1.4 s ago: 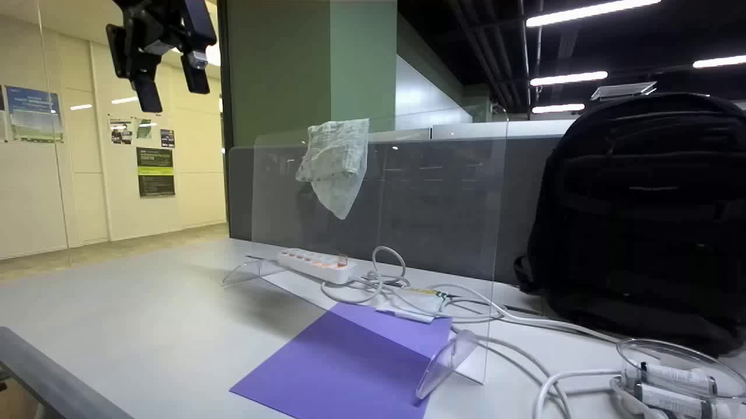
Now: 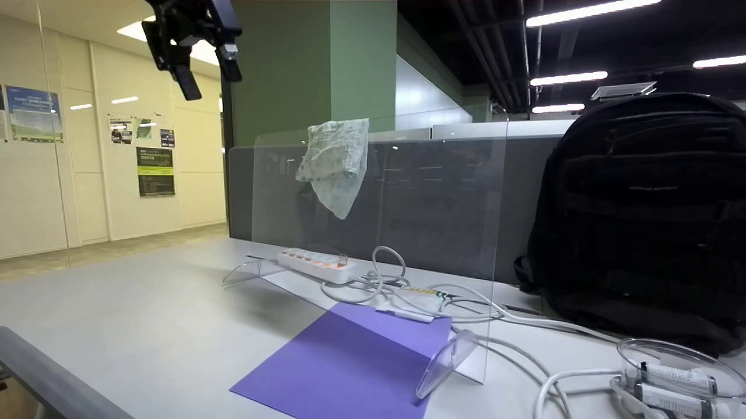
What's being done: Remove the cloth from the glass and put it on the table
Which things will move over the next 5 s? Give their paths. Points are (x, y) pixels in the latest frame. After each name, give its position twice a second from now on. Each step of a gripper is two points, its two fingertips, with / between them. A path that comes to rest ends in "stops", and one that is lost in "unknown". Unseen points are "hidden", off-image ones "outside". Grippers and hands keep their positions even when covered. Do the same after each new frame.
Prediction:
gripper: (234, 81)/(196, 98) (275, 69)/(238, 86) (317, 61)/(279, 72) (316, 61)/(278, 71) (318, 63)/(279, 73) (333, 99)/(294, 106) (342, 127)/(304, 128) (351, 140)/(313, 139) (369, 141)/(333, 141) (361, 148)/(345, 148) (343, 155)/(342, 155)

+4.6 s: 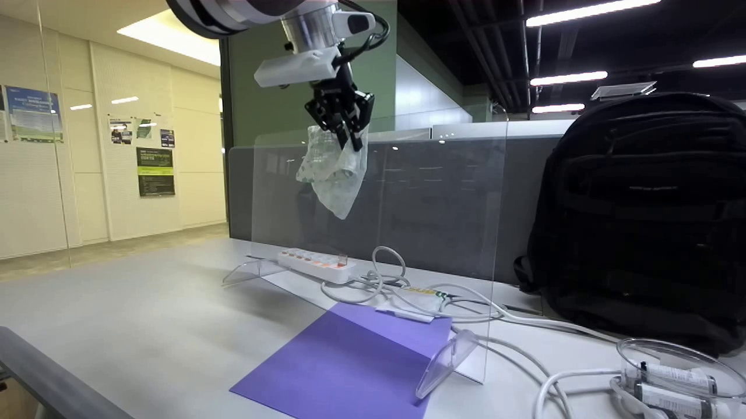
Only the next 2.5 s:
white cloth with green pattern: (336, 165) (336, 164) (330, 156) (296, 191) (256, 286) (244, 353)
gripper: (359, 148)/(347, 148) (338, 156)/(338, 156) (298, 174)/(297, 174) (266, 215)/(266, 215) (260, 245)/(260, 245) (279, 240)/(263, 240)

